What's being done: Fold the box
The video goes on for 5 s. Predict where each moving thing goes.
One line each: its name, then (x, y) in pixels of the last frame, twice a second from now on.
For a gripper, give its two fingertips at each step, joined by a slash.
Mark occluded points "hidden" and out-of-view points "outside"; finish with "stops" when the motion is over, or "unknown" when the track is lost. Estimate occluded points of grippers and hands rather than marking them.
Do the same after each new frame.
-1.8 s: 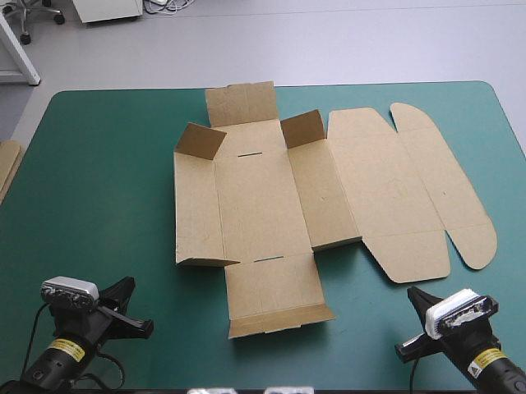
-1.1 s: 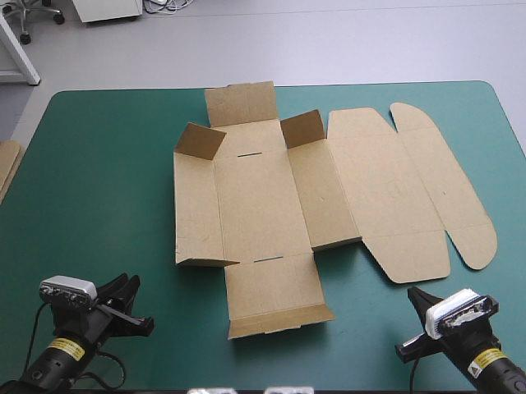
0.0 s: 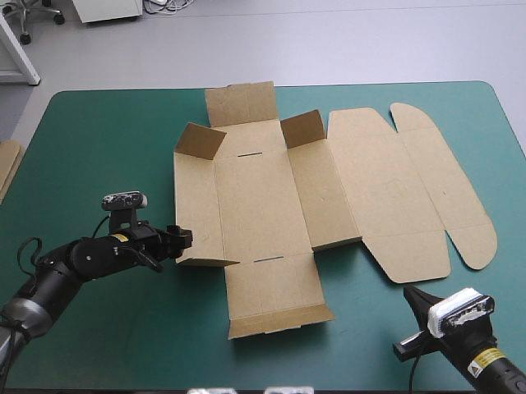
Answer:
brown cardboard box: (322, 199) (322, 199) (326, 204) (331, 208) (332, 220) (320, 239) (309, 250) (316, 258) (318, 264) (314, 270) (314, 273)
left gripper: (191, 233)/(182, 248) (204, 232)/(192, 246) (208, 226)/(200, 236) (213, 219)/(208, 226) (216, 205)/(213, 209) (223, 190)/(221, 193) (241, 171)/(239, 174) (260, 158)/(259, 163) (267, 165)/(266, 170) (266, 181)/(266, 186) (266, 187)/(266, 192)
right gripper: (404, 289)/(409, 286) (404, 288)/(409, 285) (404, 287)/(409, 284) (404, 287)/(409, 284) (408, 284)/(413, 281) (417, 281)/(422, 278) (422, 278)/(428, 274) (434, 258)/(440, 254) (433, 227)/(438, 223) (430, 181)/(434, 177) (427, 124)/(431, 120)

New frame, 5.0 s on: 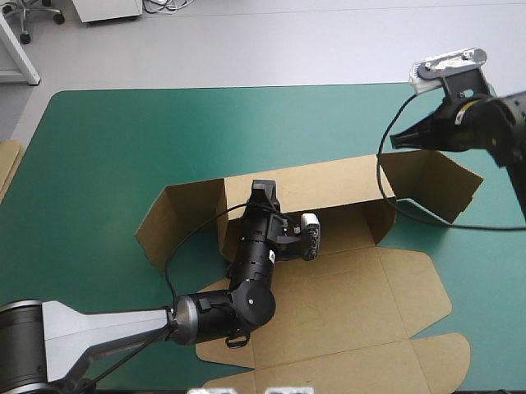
right gripper: (427, 124)/(431, 120) (428, 123)/(430, 119) (417, 137)/(418, 133) (418, 153)/(419, 149) (419, 167)/(419, 163) (415, 182)/(416, 178) (417, 185)/(418, 181) (418, 158)/(419, 154) (414, 160)/(415, 156) (410, 181)/(412, 177) (411, 199)/(412, 195)

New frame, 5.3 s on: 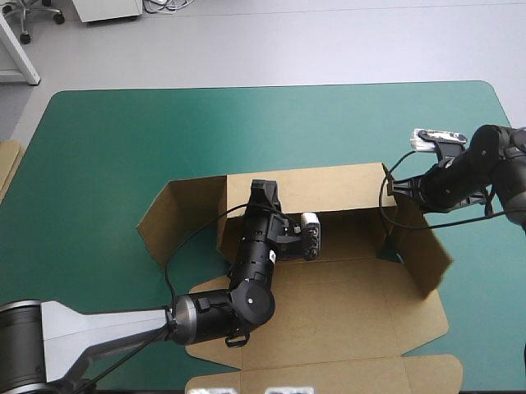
left gripper: (267, 187)/(267, 192) (267, 187)/(267, 192) (267, 187)/(267, 192) (267, 187)/(267, 192) (267, 187)/(267, 192) (267, 187)/(267, 192) (269, 184)/(267, 198) (268, 181)/(266, 209) (269, 181)/(266, 210) (273, 187)/(270, 218) (279, 191)/(277, 223)
right gripper: (412, 209)/(413, 205) (412, 223)/(413, 219) (404, 234)/(405, 230) (384, 237)/(384, 232) (372, 233)/(371, 228) (366, 226)/(366, 221) (355, 225)/(364, 223) (359, 216)/(374, 220) (361, 212)/(370, 215) (359, 207)/(365, 210) (359, 205)/(365, 208)

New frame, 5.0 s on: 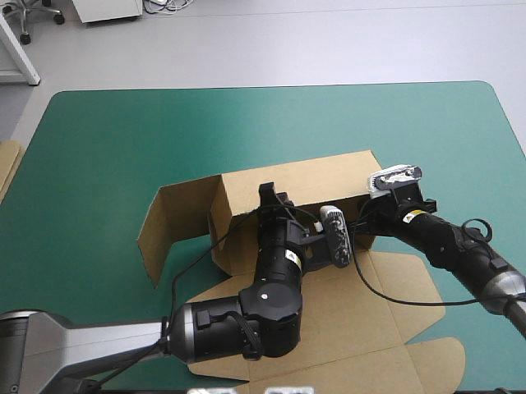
brown cardboard box: (305, 273) (304, 273) (292, 272) (297, 268) (298, 267) (295, 267) (293, 267) (293, 265) (296, 261) (302, 254) (309, 248)
left gripper: (282, 194)/(278, 226) (206, 120)/(243, 159) (149, 119)/(143, 146) (124, 154)/(116, 172) (113, 166)/(105, 181) (110, 165)/(102, 183) (107, 164)/(99, 184) (106, 165)/(98, 184) (104, 164)/(97, 184) (101, 161)/(95, 182) (99, 158)/(93, 180)
right gripper: (359, 205)/(365, 208) (359, 205)/(364, 207) (351, 199)/(357, 202) (362, 189)/(370, 190) (364, 187)/(377, 187) (363, 190)/(382, 188) (361, 193)/(386, 190) (353, 206)/(379, 206) (351, 207)/(374, 208) (356, 193)/(372, 193) (360, 178)/(370, 178)

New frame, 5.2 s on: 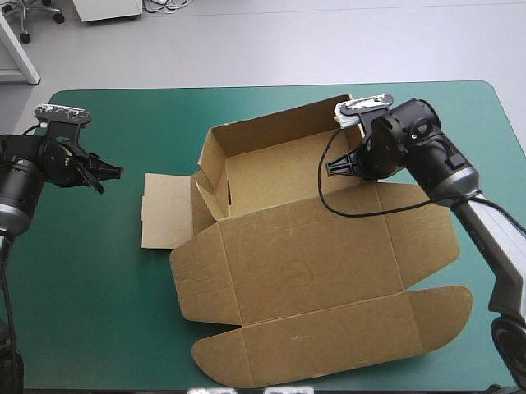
brown cardboard box: (311, 245) (297, 254) (301, 263) (302, 255) (308, 221) (313, 186) (317, 158) (319, 141) (325, 156) (330, 172) (341, 172)
left gripper: (98, 157)/(92, 180) (96, 159)/(90, 182) (96, 158)/(91, 181) (96, 155)/(90, 178) (91, 151)/(86, 174) (86, 147)/(81, 170) (109, 139)/(106, 158) (160, 126)/(160, 140) (180, 117)/(179, 127) (199, 108)/(199, 114) (223, 94)/(223, 100)
right gripper: (362, 173)/(370, 173) (357, 181)/(370, 180) (349, 184)/(376, 180) (356, 163)/(384, 159) (376, 139)/(395, 137) (395, 116)/(407, 115) (425, 96)/(433, 96) (463, 83)/(472, 83) (453, 96)/(462, 96) (443, 108)/(451, 108) (441, 110)/(449, 110)

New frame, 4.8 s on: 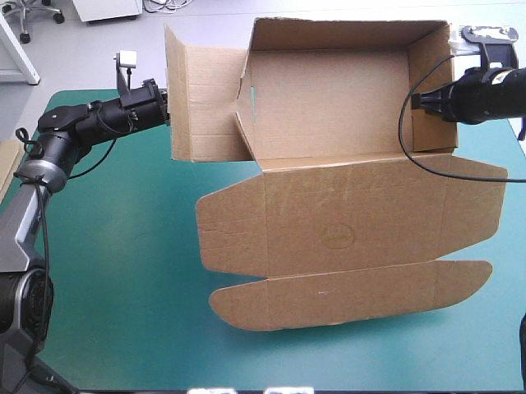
brown cardboard box: (339, 172) (346, 173) (351, 176) (352, 179) (342, 190) (326, 197) (295, 208) (290, 234) (282, 248) (280, 250) (288, 250)
left gripper: (215, 97)/(215, 102) (239, 89)/(239, 95) (258, 89)/(258, 97) (260, 96)/(261, 105) (263, 105)/(258, 113) (262, 116)/(247, 122) (227, 133)/(212, 136) (219, 157)/(209, 158) (217, 169)/(210, 169) (219, 172)/(210, 173) (220, 176)/(206, 177)
right gripper: (441, 110)/(449, 110) (441, 110)/(449, 110) (441, 110)/(449, 110) (436, 113)/(444, 113) (416, 123)/(424, 123) (393, 129)/(401, 129) (359, 138)/(367, 138) (348, 160)/(356, 160) (341, 175)/(349, 175) (339, 181)/(348, 180) (330, 167)/(359, 163)

